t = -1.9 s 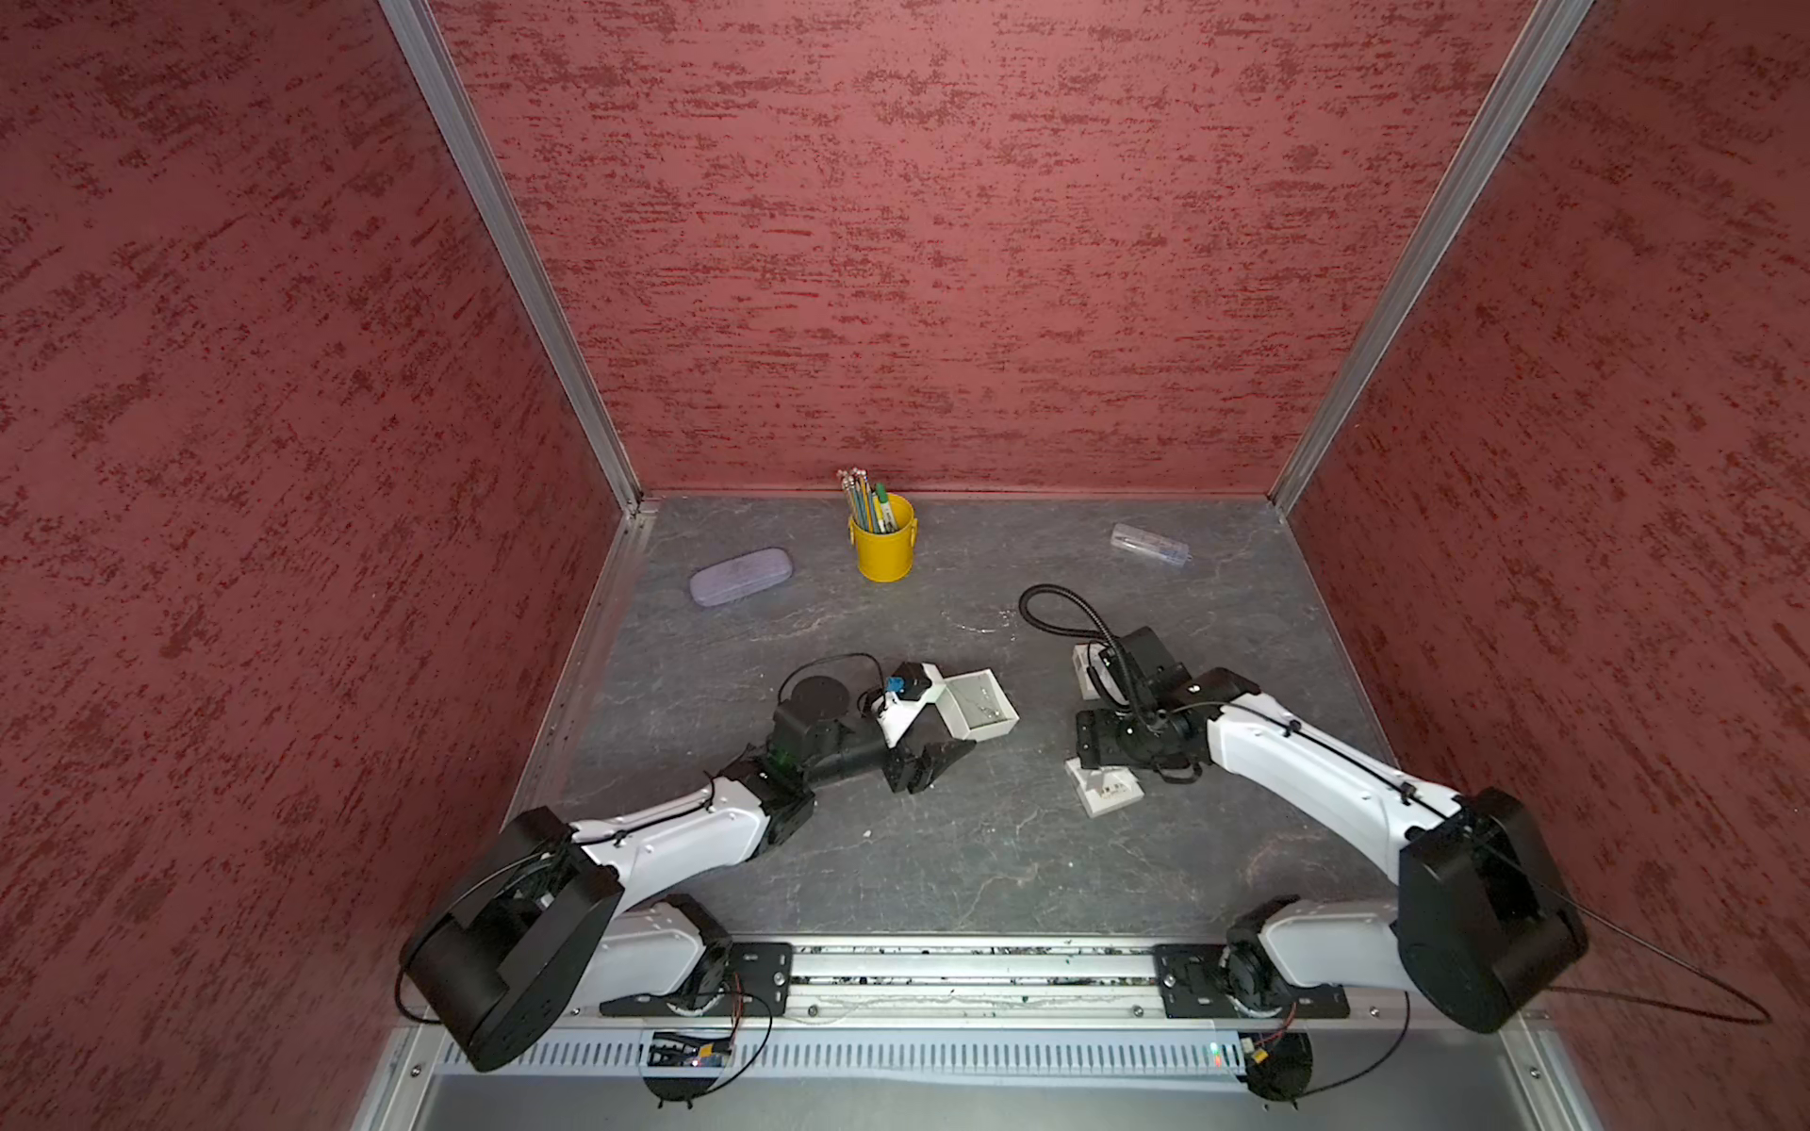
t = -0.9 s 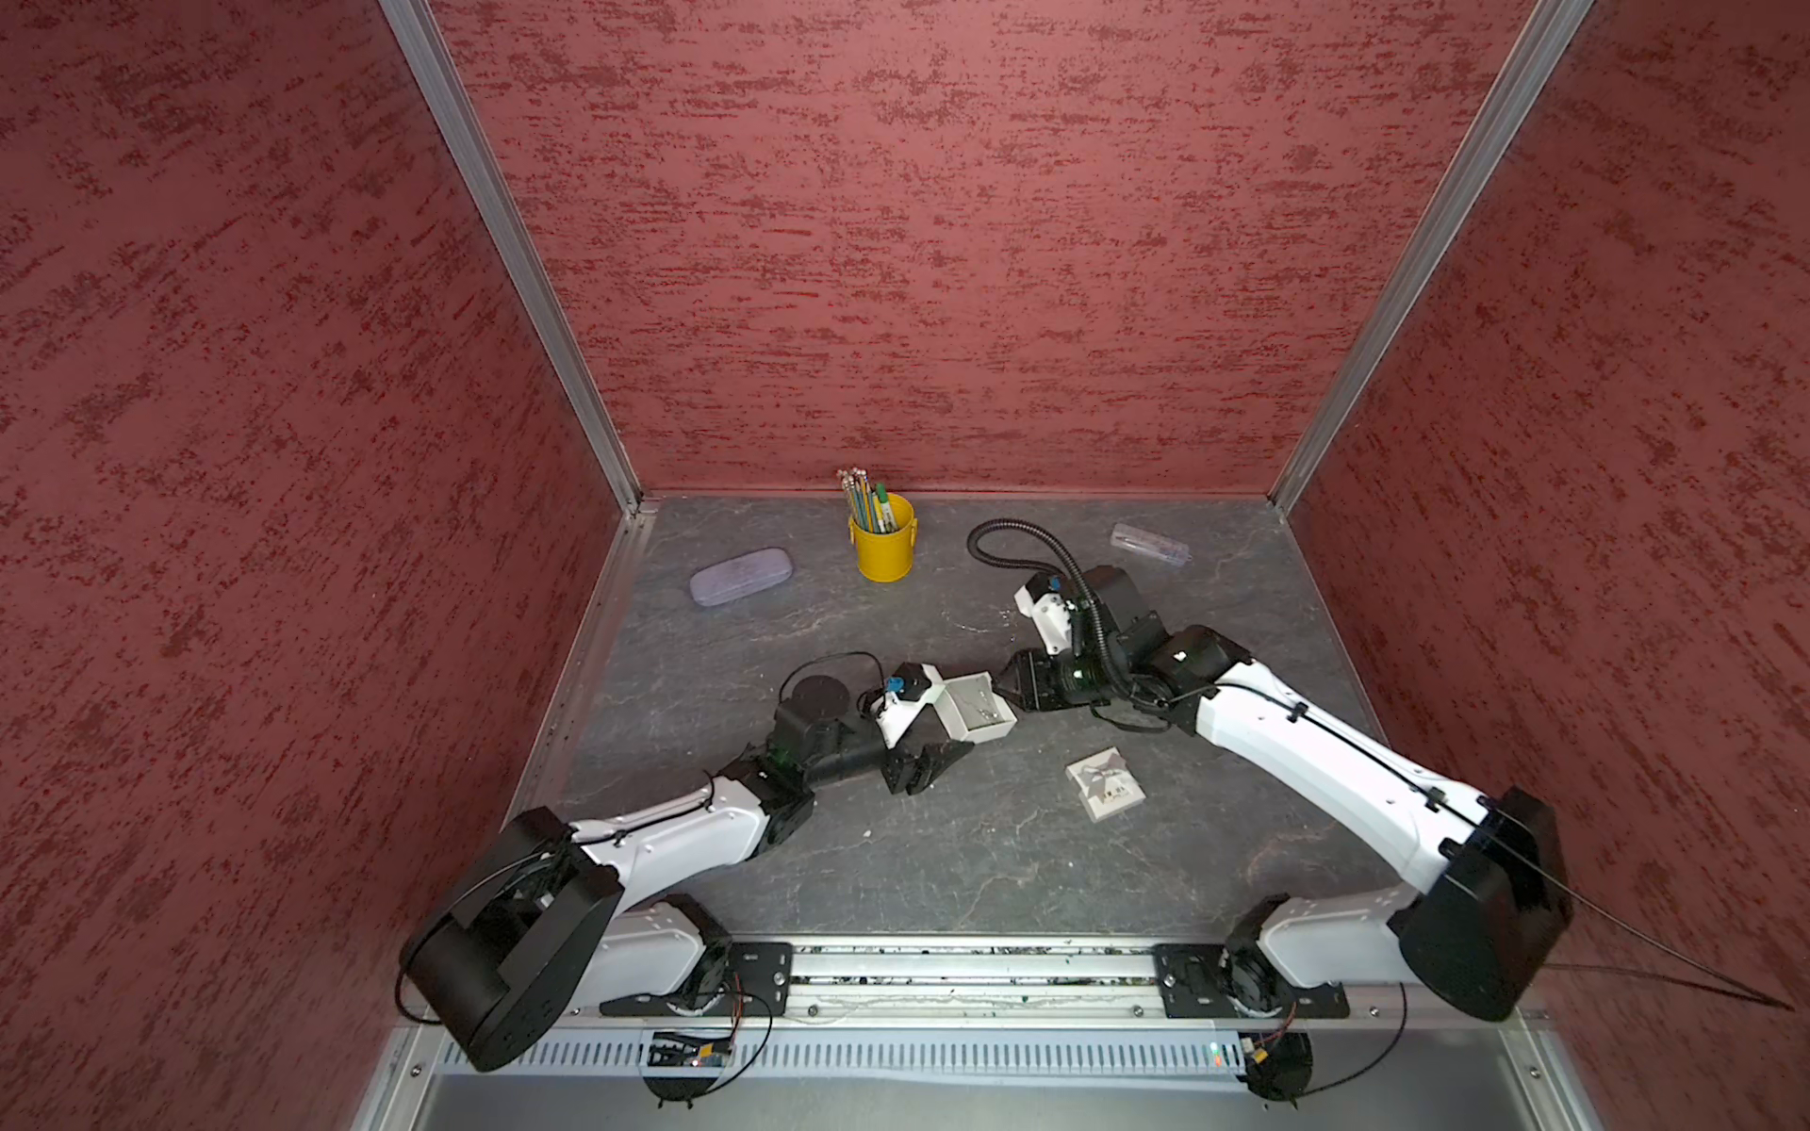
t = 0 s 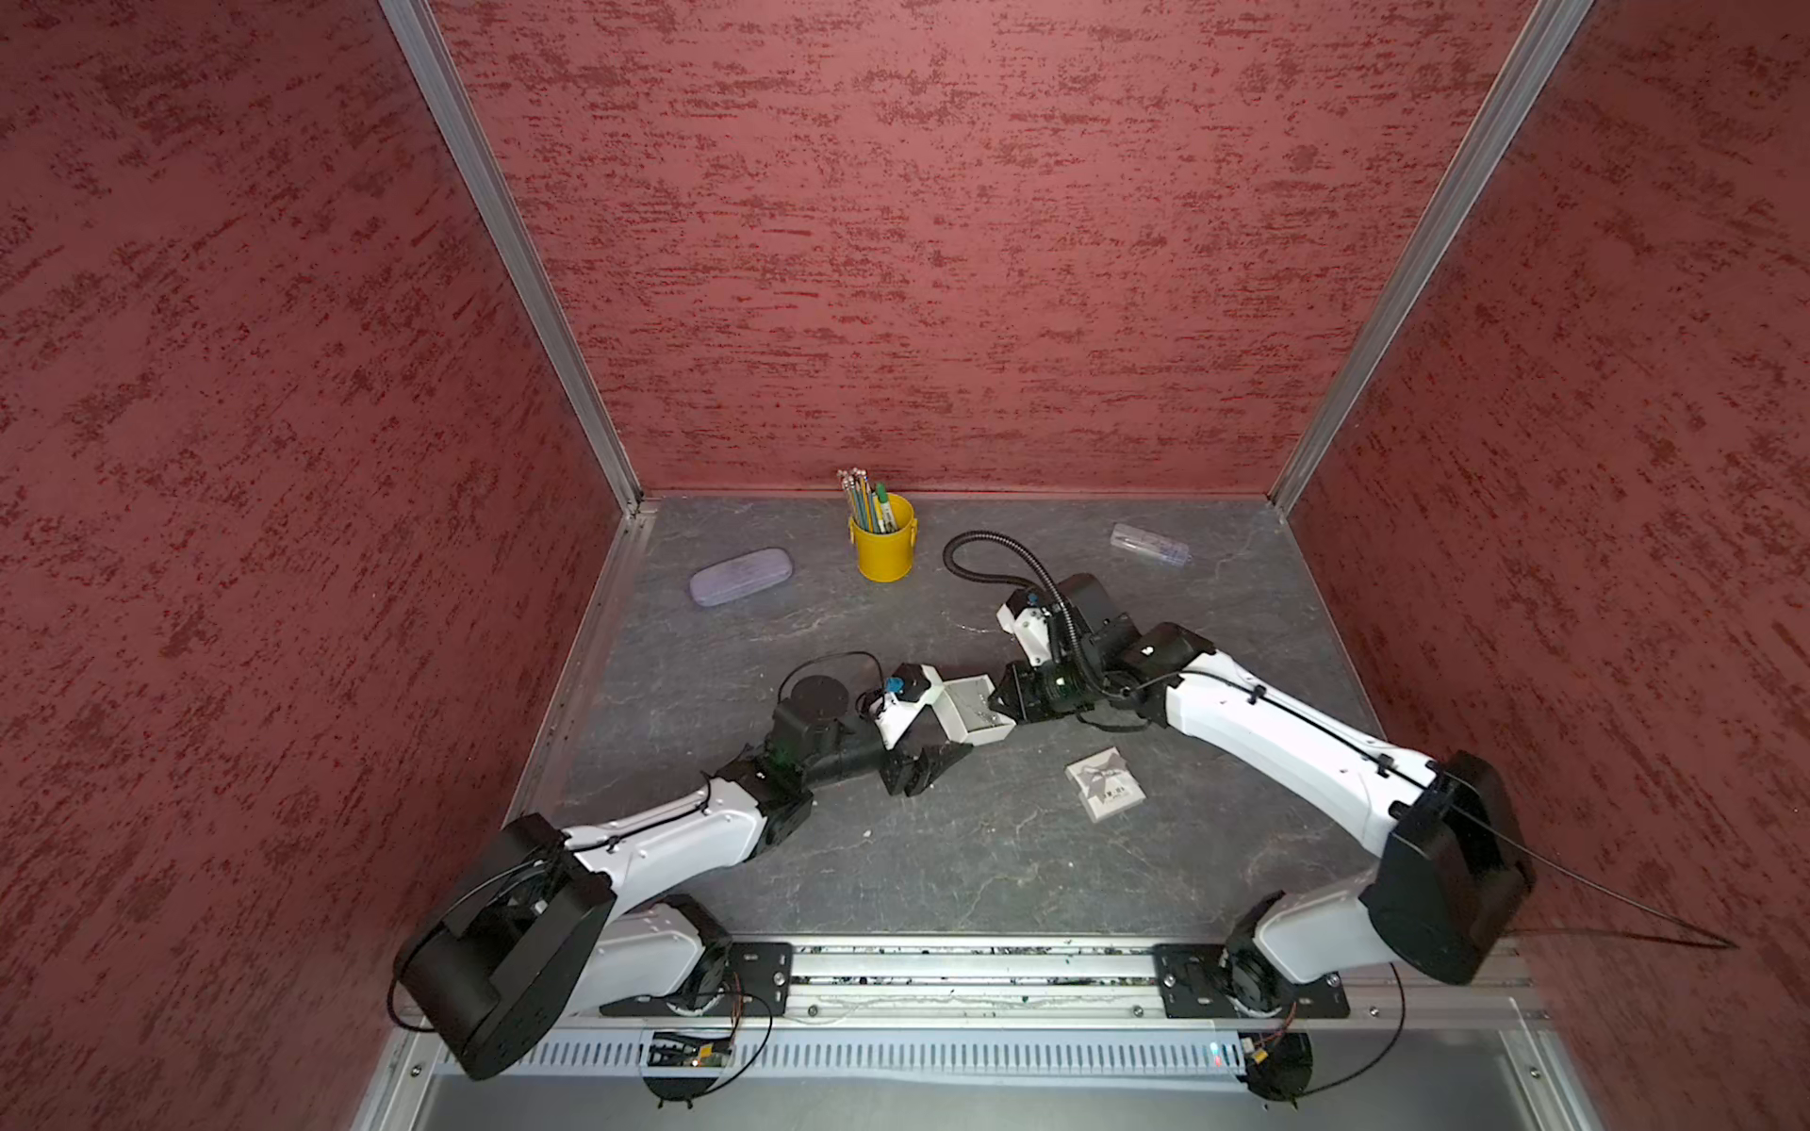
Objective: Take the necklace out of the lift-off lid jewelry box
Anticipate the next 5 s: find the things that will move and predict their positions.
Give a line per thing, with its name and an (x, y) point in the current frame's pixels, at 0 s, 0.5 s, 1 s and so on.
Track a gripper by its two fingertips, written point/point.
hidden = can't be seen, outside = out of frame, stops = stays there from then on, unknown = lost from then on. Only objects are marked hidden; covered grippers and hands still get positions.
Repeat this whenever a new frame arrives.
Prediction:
white jewelry box base: (976, 710) (990, 710) (997, 759) (1001, 789) stops
grey foam insert pad: (976, 707) (990, 707) (995, 756) (998, 786) (998, 786) (998, 786) (998, 786) (998, 786) (998, 786) (998, 778) (996, 770)
robot's left gripper: (943, 701)/(969, 746) (925, 686)/(966, 744) (876, 706)/(927, 724) (885, 745)/(924, 745) (920, 795)/(949, 787) (938, 797)/(964, 788) (939, 796)/(965, 788) stops
robot's right gripper: (990, 704)/(999, 703) (1012, 706)/(1013, 706) (1024, 780)/(1028, 779) (1001, 747)/(1036, 744) (973, 768)/(1007, 765) (978, 778)/(1011, 775) (977, 787)/(1018, 781) (979, 791)/(1013, 784) (986, 788)/(1005, 784) (984, 777)/(1001, 774) (984, 760)/(1000, 759)

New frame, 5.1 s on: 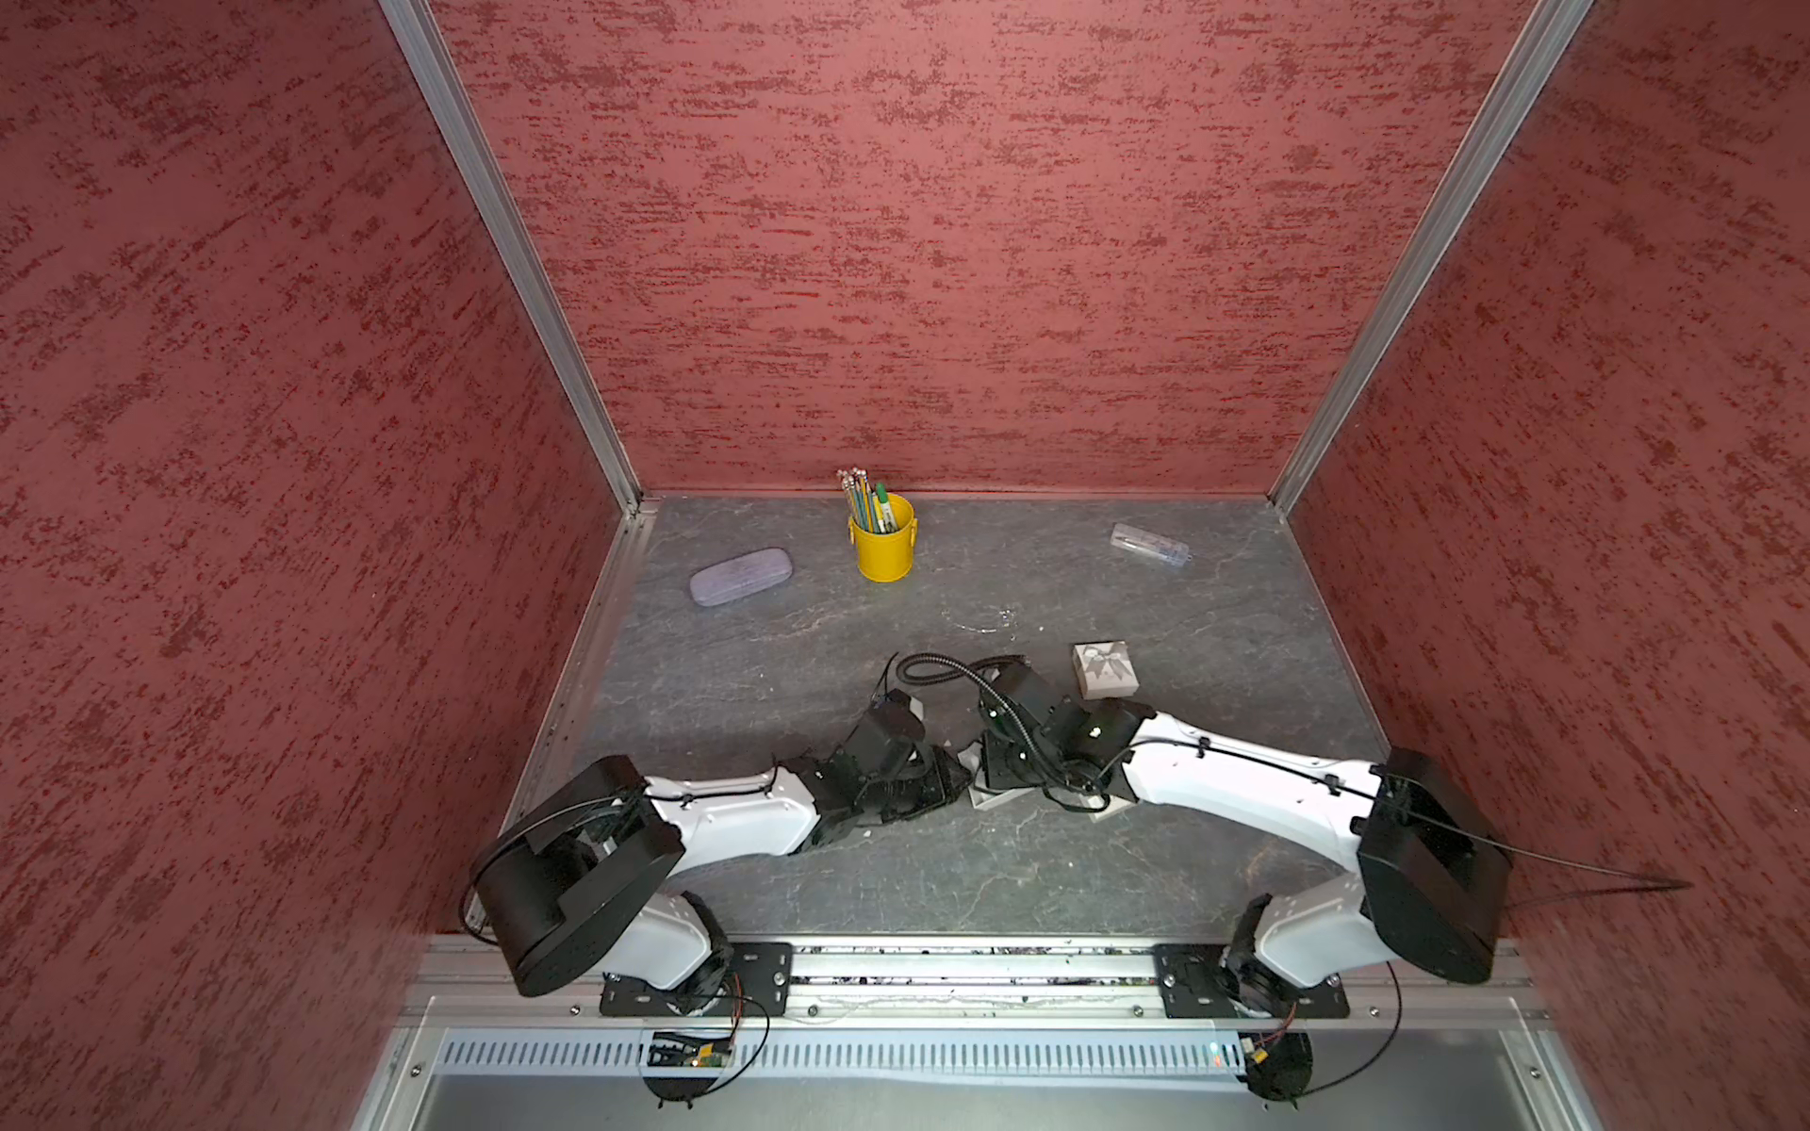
grey foam insert pad: (995, 769) (1001, 758) (1001, 713) (1005, 697) (1010, 681) (1016, 677) (1010, 663) (998, 643) (998, 641) (989, 650) (978, 663)
robot's left gripper: (949, 787)/(970, 778) (945, 773)/(967, 765) (960, 749)/(985, 750) (987, 727)/(1009, 734) (1003, 706)/(1011, 708) (1011, 706)/(1012, 707) (995, 682)/(996, 683) (977, 663)/(977, 664) (976, 662)/(977, 663) (971, 662)/(972, 663) (962, 678)/(963, 679)
robot's right gripper: (985, 760)/(1001, 759) (983, 761)/(999, 761) (992, 712)/(1009, 712) (998, 688)/(1015, 688) (1002, 683)/(1019, 684) (999, 680)/(1034, 681) (1033, 663)/(1070, 663) (1017, 691)/(1053, 674) (990, 684)/(1019, 665) (1002, 660)/(1003, 659) (1026, 638)/(1027, 637)

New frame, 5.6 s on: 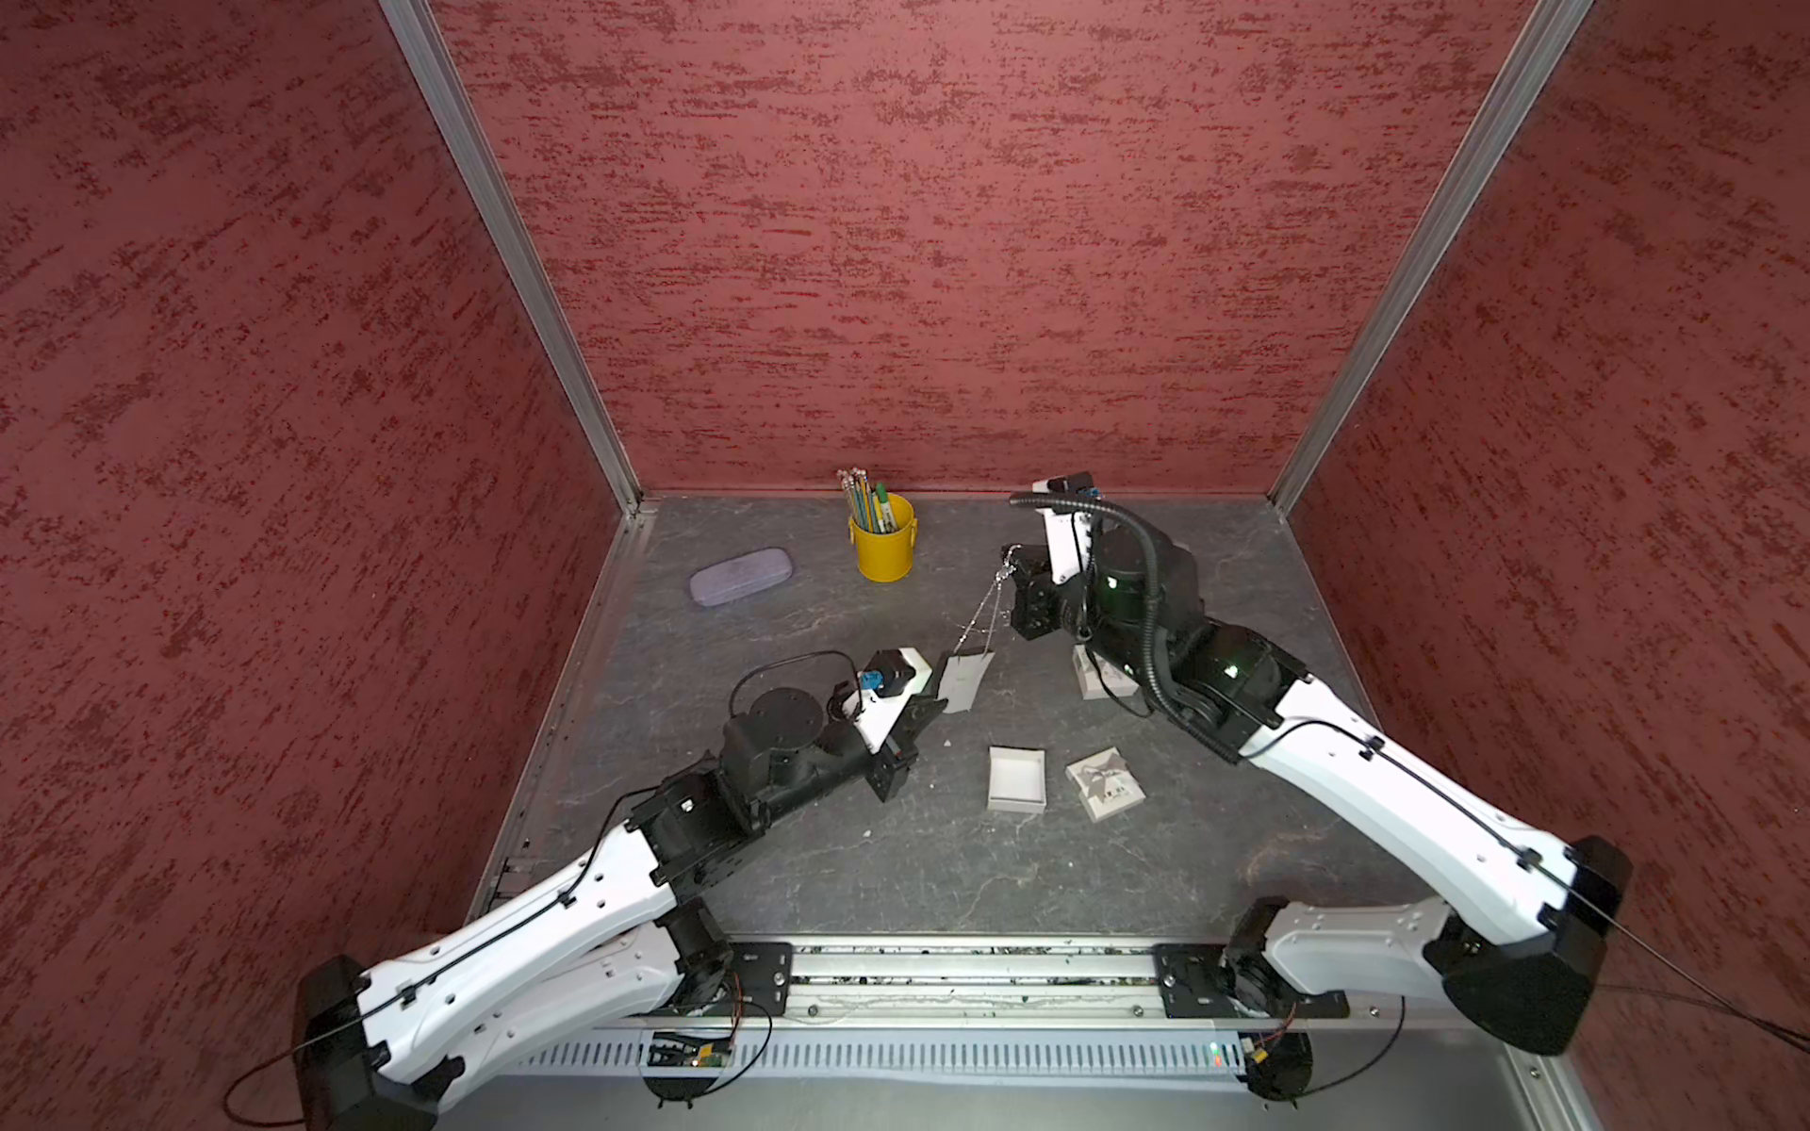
grey foam insert pad: (964, 679) (927, 681) (890, 683) (873, 691) (884, 708) (900, 699) (937, 658) (975, 639) (983, 658) (995, 705) (1008, 753)
thin silver necklace: (987, 611) (939, 629) (891, 648) (866, 662) (874, 671) (874, 676) (865, 676) hidden hidden hidden (865, 676)
robot's left gripper: (944, 702)/(945, 703) (906, 716)/(907, 717) (865, 712)/(867, 712) (859, 720)/(860, 720) (873, 742)/(874, 743) (886, 732)/(887, 733) (933, 675)/(933, 675) (961, 660)/(961, 660) (945, 667)/(963, 678) (922, 721)/(943, 719) (941, 763)/(958, 758)
robot's right gripper: (1008, 551)/(1009, 550) (1007, 563)/(1008, 563) (924, 598)/(925, 597) (813, 644)/(814, 644) (907, 677)/(907, 676) (958, 636)/(985, 632) (979, 630)/(1004, 614) (973, 639)/(979, 633) (994, 647)/(996, 647) (1032, 740)/(1036, 741) (1025, 767)/(1029, 768)

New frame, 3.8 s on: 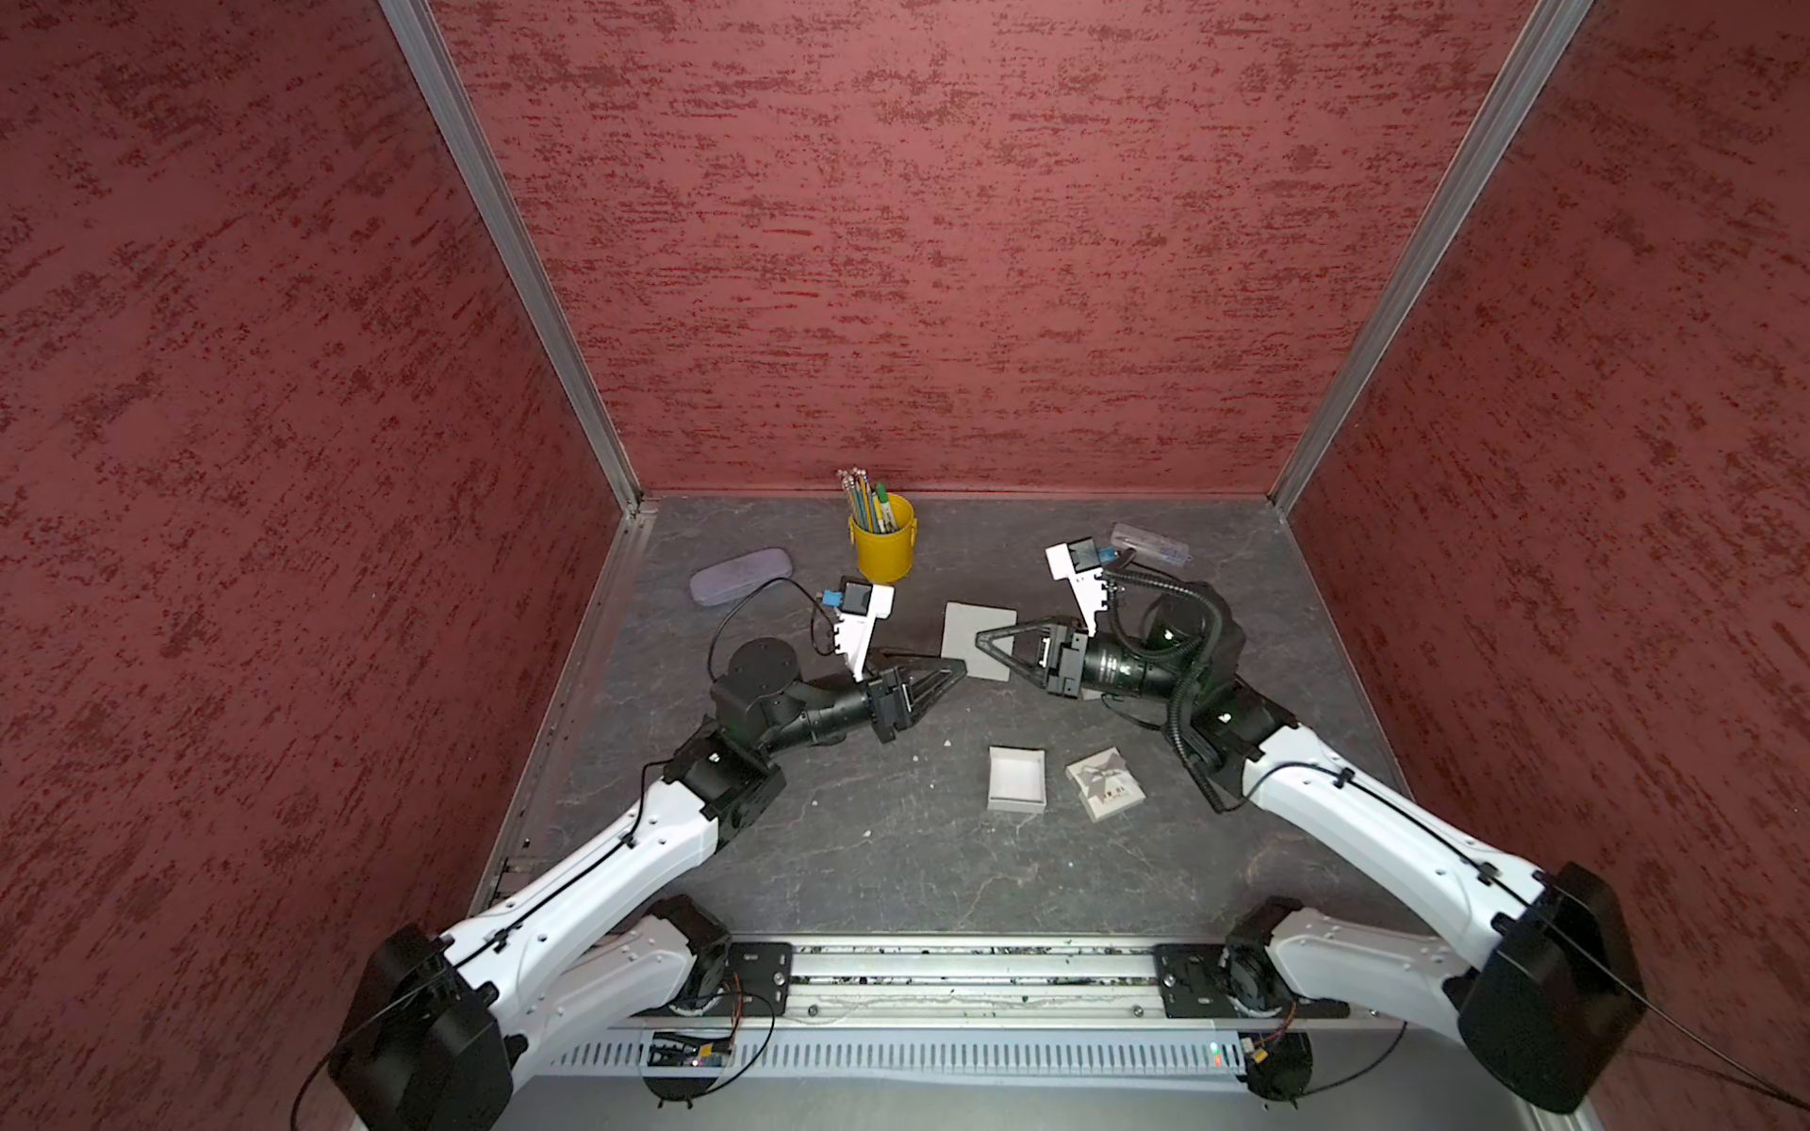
white jewelry box base: (1015, 780) (1015, 780) (1015, 780) (1015, 780) (990, 786) stops
grey foam insert pad: (978, 639) (991, 686) (1003, 734) (1013, 772) (987, 778) stops
robot's left gripper: (955, 660)/(964, 668) (923, 704)/(944, 706) (935, 755)/(953, 751) (953, 774)/(970, 769) (948, 781)/(963, 774) (933, 784)/(948, 777) stops
robot's right gripper: (979, 636)/(980, 635) (1031, 711)/(1035, 712) (1025, 757)/(1029, 758) (1018, 772)/(1022, 773) (985, 780)/(987, 781) (955, 764)/(979, 767) (969, 742)/(993, 743) (980, 769)/(992, 769) (975, 774)/(991, 773) (978, 776)/(988, 775) (993, 798)/(997, 797)

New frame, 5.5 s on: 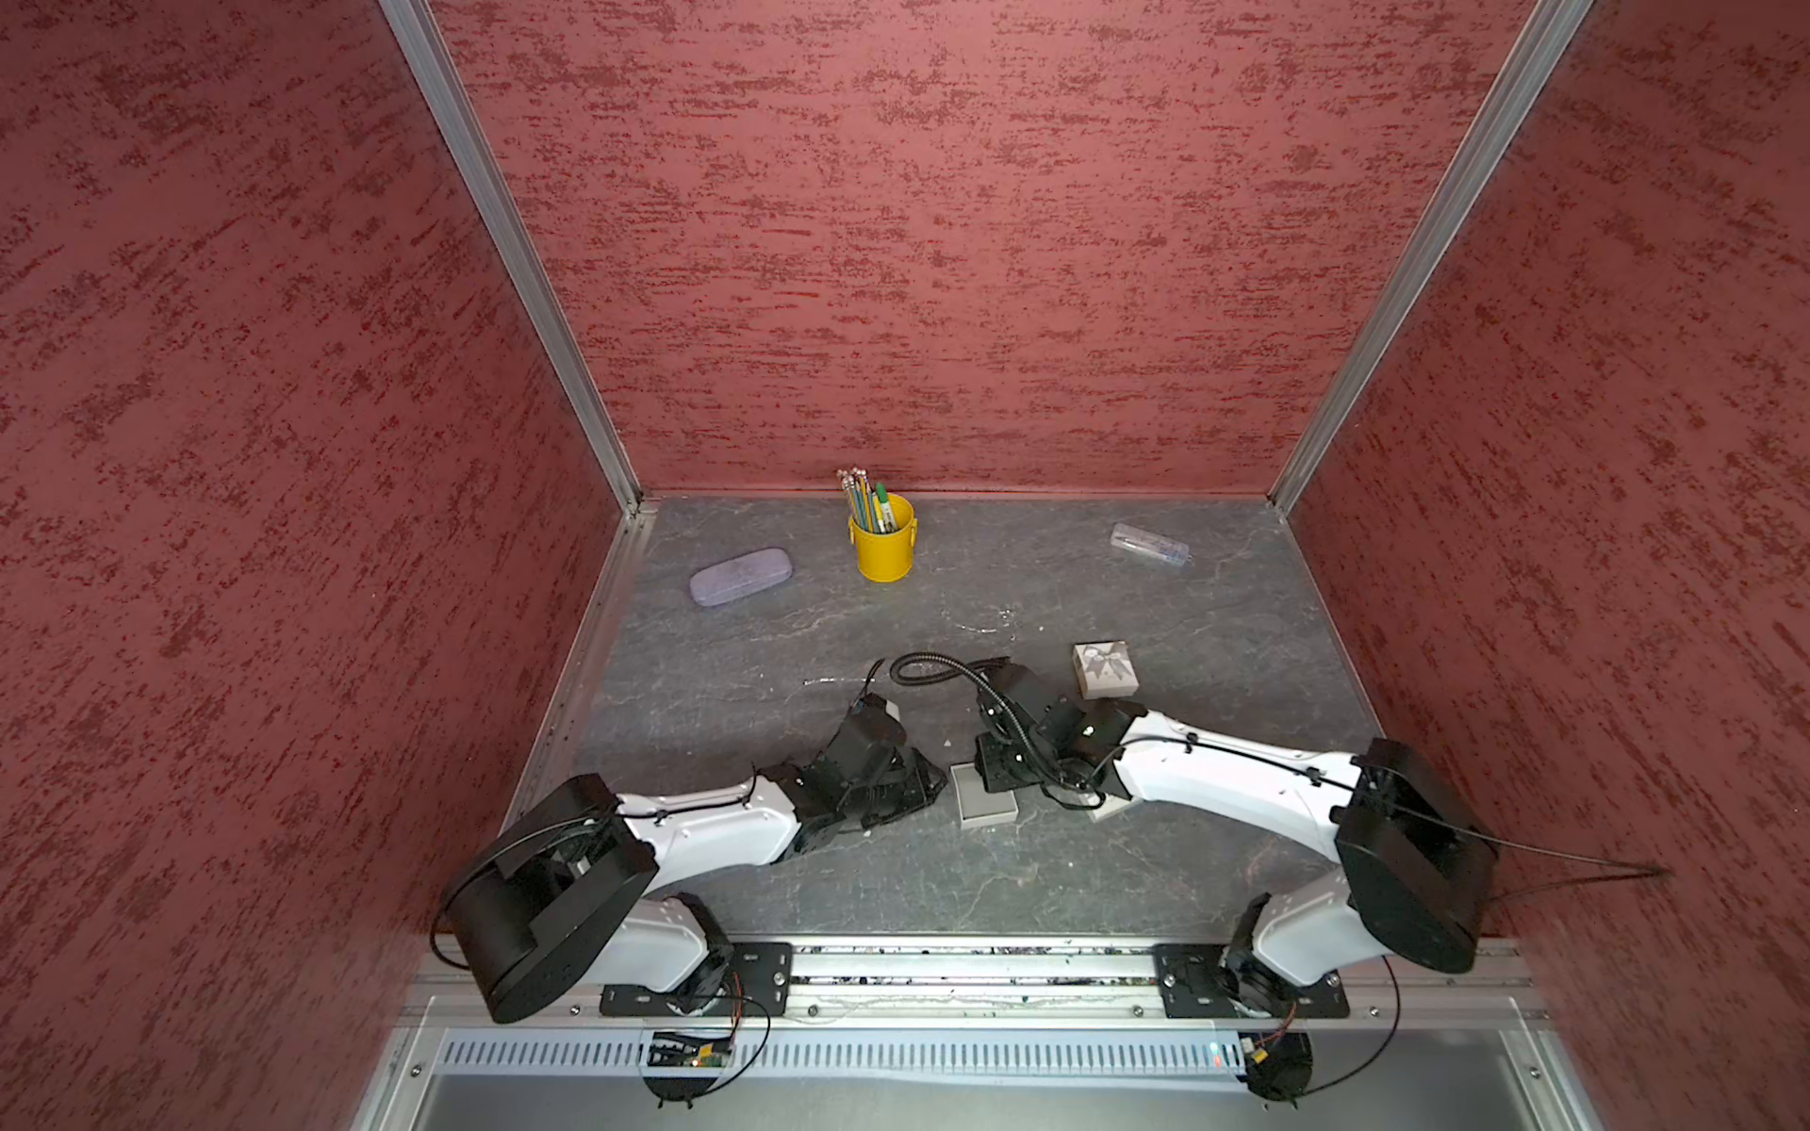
white box lid with bow: (1106, 783) (1106, 783) (1106, 783) (1106, 783) (1100, 783) (1090, 781) (1086, 780) (1079, 776) (1053, 760) (1017, 765) (1005, 766)
robot's left gripper: (929, 788)/(945, 780) (928, 787)/(944, 780) (926, 788)/(943, 780) (981, 754)/(1002, 752) (1001, 774)/(1023, 775) (987, 775)/(1010, 775) (983, 779)/(1005, 779) (969, 778)/(991, 777) (907, 782)/(926, 775) (930, 784)/(945, 777) (943, 790)/(956, 783)
robot's right gripper: (976, 764)/(996, 760) (964, 765)/(985, 760) (963, 729)/(1004, 722) (1072, 746)/(1142, 748) (1067, 765)/(1134, 768) (1048, 767)/(1111, 775) (1050, 775)/(1112, 779) (1055, 776)/(1104, 776) (1032, 752)/(1076, 752) (986, 762)/(1028, 759) (977, 764)/(1019, 762)

